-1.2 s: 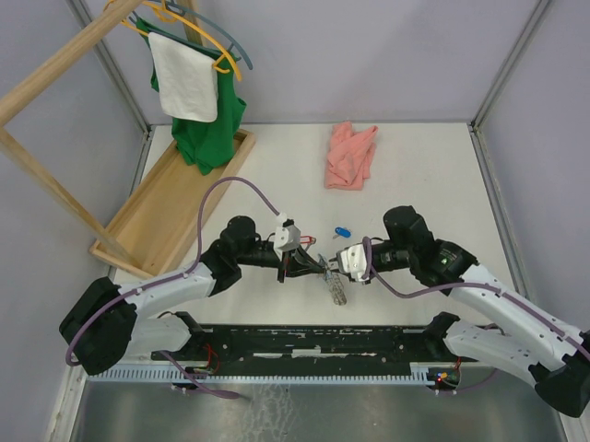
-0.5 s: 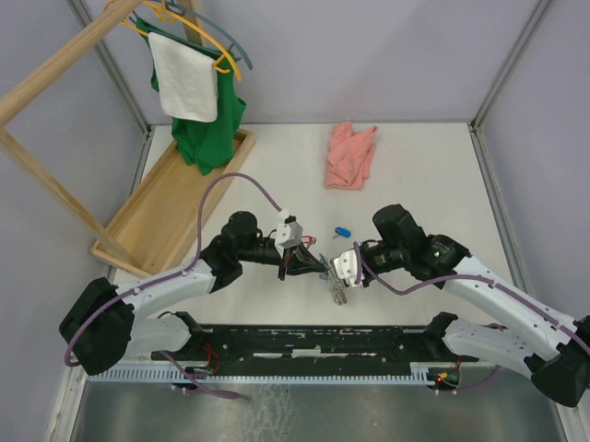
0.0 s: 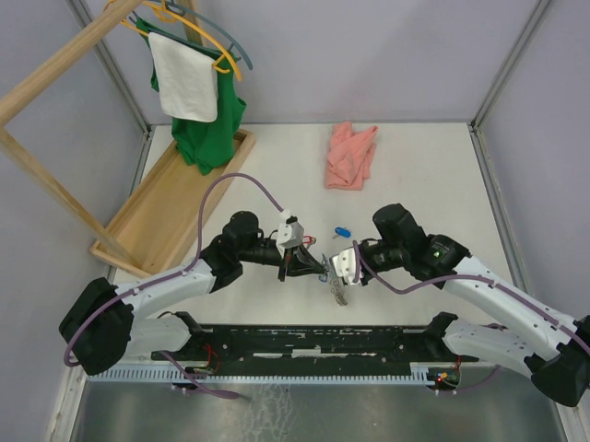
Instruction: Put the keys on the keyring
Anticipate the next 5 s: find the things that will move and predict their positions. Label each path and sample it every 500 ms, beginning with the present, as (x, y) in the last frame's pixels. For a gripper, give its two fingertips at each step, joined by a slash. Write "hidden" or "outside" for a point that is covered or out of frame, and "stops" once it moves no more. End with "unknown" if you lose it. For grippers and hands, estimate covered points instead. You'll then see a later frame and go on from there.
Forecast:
large keyring with blue handle: (334, 281) (328, 279) (330, 278) (333, 282) (332, 282) (332, 282) (332, 282) (335, 282) (356, 293) stops
robot's left gripper: (325, 271)/(325, 271) (320, 271)/(320, 271) (322, 266)/(322, 266) (323, 263)/(323, 263) (324, 263)/(324, 263) (324, 261)/(324, 261) (324, 261)/(324, 261) (323, 260)/(323, 260) (327, 271)/(327, 271) (312, 278)/(313, 279) (261, 237)/(284, 246)
robot's right gripper: (332, 269)/(332, 269) (327, 265)/(327, 265) (327, 264)/(327, 262) (331, 266)/(331, 258) (330, 273)/(330, 263) (327, 268)/(328, 259) (324, 264)/(326, 259) (334, 260)/(334, 260) (340, 268)/(340, 268) (339, 270)/(343, 261) (346, 251)/(374, 232)

